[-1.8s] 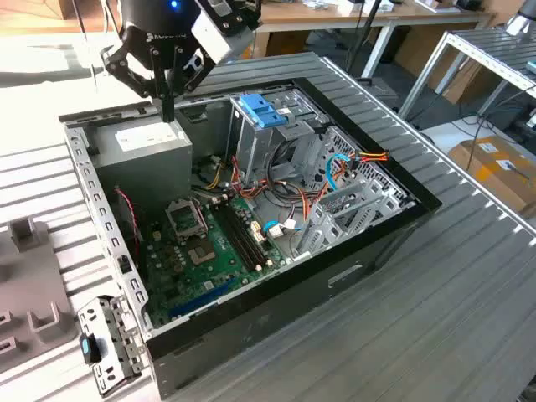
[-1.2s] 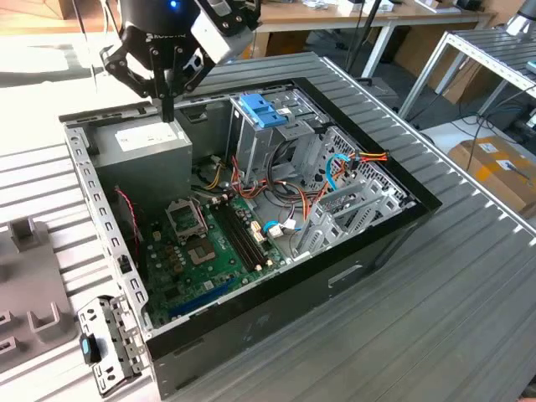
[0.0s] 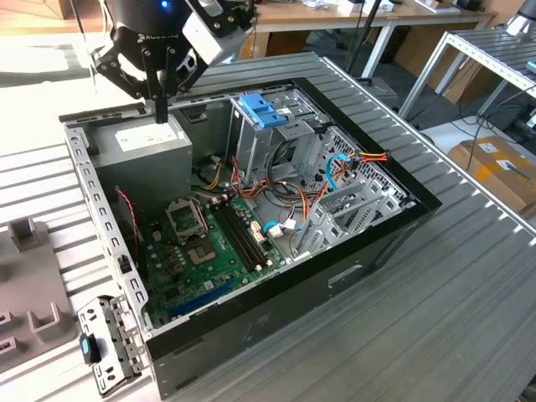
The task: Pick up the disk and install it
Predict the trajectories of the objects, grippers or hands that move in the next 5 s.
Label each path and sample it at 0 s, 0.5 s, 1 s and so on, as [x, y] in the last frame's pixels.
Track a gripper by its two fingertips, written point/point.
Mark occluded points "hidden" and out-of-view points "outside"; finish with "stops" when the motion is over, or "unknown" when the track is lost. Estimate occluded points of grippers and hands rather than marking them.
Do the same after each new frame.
gripper: [164, 122]/[163, 122] [162, 122]/[161, 122] [160, 123]/[160, 123] [158, 123]/[158, 123] [156, 124]/[155, 124] [153, 124]/[153, 124] [149, 125]/[149, 125] [147, 126]/[147, 126] [145, 126]/[144, 126] [141, 127]/[140, 127] [137, 128]/[137, 128]

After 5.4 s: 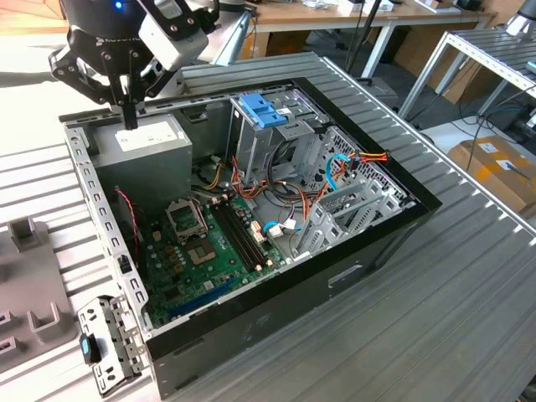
gripper: [134, 129]/[134, 129] [131, 129]/[130, 129] [127, 130]/[127, 130] [124, 131]/[123, 131] [119, 132]/[119, 132] [115, 133]/[114, 133] [111, 134]/[110, 134] [107, 135]/[107, 135] [103, 135]/[103, 135] [100, 136]/[99, 136] [96, 137]/[96, 137]

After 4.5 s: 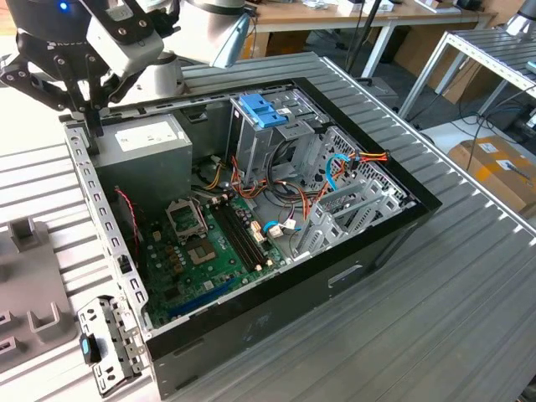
gripper: [100, 136]/[99, 136] [96, 137]/[96, 137] [91, 138]/[91, 138] [88, 139]/[87, 139] [86, 139]/[86, 139] [85, 139]/[84, 140] [80, 140]/[79, 141] [75, 142]/[74, 142] [71, 143]/[70, 143] [66, 144]/[65, 144] [61, 145]/[60, 145]

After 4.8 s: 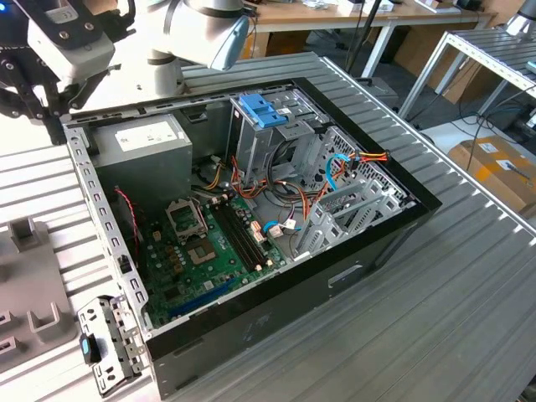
gripper: [63, 144]/[63, 144] [57, 146]/[57, 146] [53, 147]/[53, 147] [49, 148]/[48, 148] [44, 149]/[44, 149] [38, 150]/[38, 150] [32, 151]/[32, 151] [27, 152]/[26, 153] [21, 154]/[20, 154] [16, 155]/[15, 155] [12, 156]/[11, 156]

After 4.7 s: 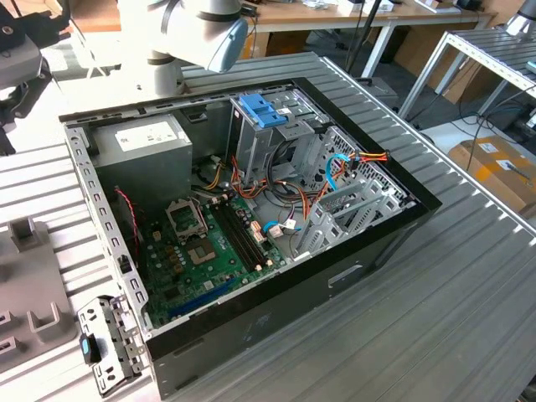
gripper: [15, 155]/[14, 155] [10, 156]/[9, 156] [4, 157]/[4, 158] outside outside outside outside outside outside outside outside

